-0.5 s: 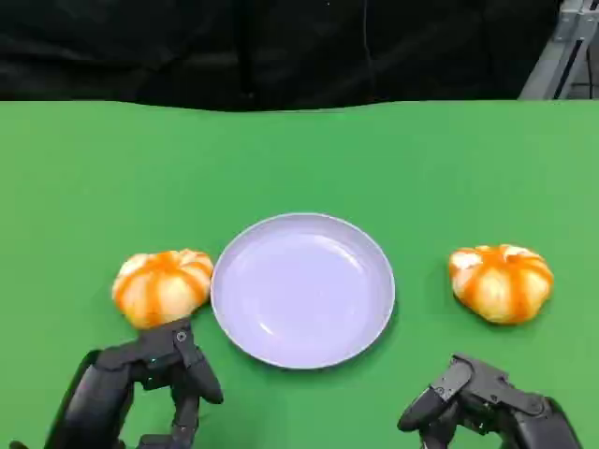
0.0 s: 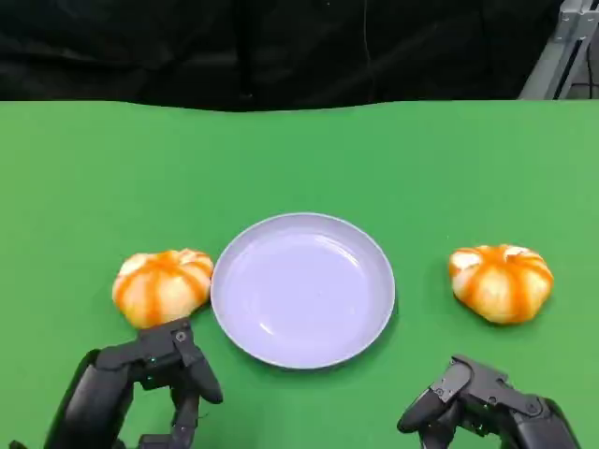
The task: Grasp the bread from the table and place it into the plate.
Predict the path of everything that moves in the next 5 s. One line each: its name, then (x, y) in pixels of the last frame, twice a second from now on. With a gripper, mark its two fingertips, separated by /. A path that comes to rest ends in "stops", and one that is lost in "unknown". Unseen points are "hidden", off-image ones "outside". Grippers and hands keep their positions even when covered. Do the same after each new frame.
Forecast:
orange-striped ring bread: (163, 288) (163, 288) (163, 288) (163, 288) (163, 288) (156, 262) (183, 221) (277, 229) (312, 262) (312, 259) (317, 259)
left gripper: (185, 385)/(218, 401) (183, 362)/(199, 343) (181, 338)/(180, 285) (172, 319)/(167, 249) (161, 314)/(164, 268) (150, 295)/(162, 251) (176, 266)/(190, 214) (256, 274)/(281, 221) (281, 295)/(317, 255) (284, 296)/(320, 254) (285, 301)/(317, 264)
right gripper: (432, 423)/(401, 429) (429, 419)/(397, 426) (426, 416)/(393, 422) (427, 412)/(394, 419) (427, 414)/(394, 420) (427, 414)/(394, 420) (426, 416)/(393, 422) (424, 417)/(392, 423) stops

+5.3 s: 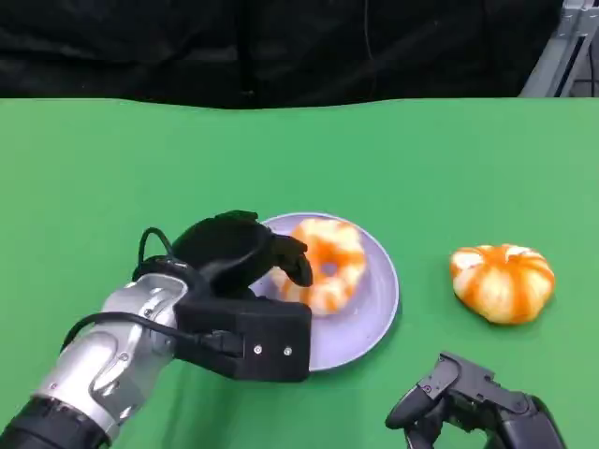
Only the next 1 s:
orange-striped ring bread: (319, 266) (328, 275) (328, 275)
left gripper: (284, 310)/(307, 283) (296, 302)/(314, 251) (211, 302)/(248, 302)

